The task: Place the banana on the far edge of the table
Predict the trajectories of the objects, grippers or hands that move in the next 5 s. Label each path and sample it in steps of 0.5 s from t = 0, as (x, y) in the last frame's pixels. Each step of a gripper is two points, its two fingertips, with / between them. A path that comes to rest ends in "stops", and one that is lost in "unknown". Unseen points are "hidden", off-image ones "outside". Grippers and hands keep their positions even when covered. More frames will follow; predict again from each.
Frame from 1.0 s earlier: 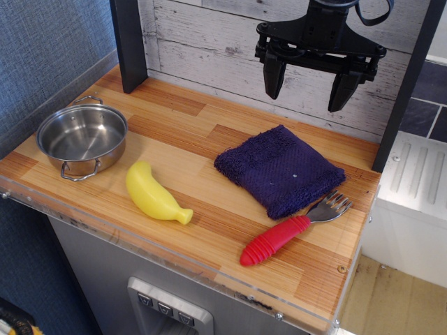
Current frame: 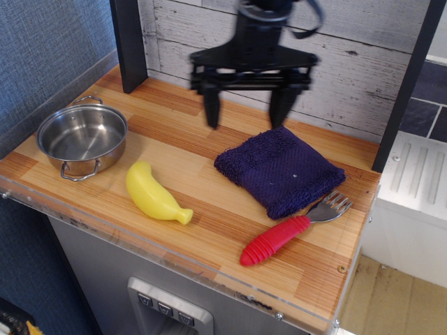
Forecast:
yellow toy banana: (154, 196) (154, 196) (154, 196) (154, 196) (153, 198) (152, 199) (152, 200) (158, 189) (175, 144) (181, 119) (181, 111)
black robot gripper: (213, 128)/(276, 128) (158, 162)/(218, 146) (115, 189)/(175, 169) (113, 203)/(168, 184) (120, 213)/(173, 197) (126, 217)/(171, 203) (132, 217)/(168, 206) (140, 206)/(174, 193) (160, 164)/(191, 147) (168, 138)/(193, 120) (170, 129)/(191, 110)

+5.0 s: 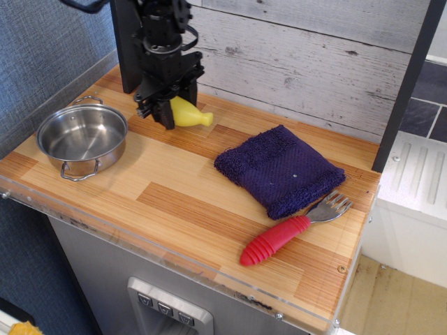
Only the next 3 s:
yellow toy banana: (181, 111) (189, 113) (186, 119) stops
black robot gripper: (170, 129)/(191, 110) (178, 132)/(200, 114) (176, 140)/(198, 119) (168, 143)/(197, 116) (164, 143)/(194, 117) (166, 112)/(197, 87) (168, 89)/(200, 61)

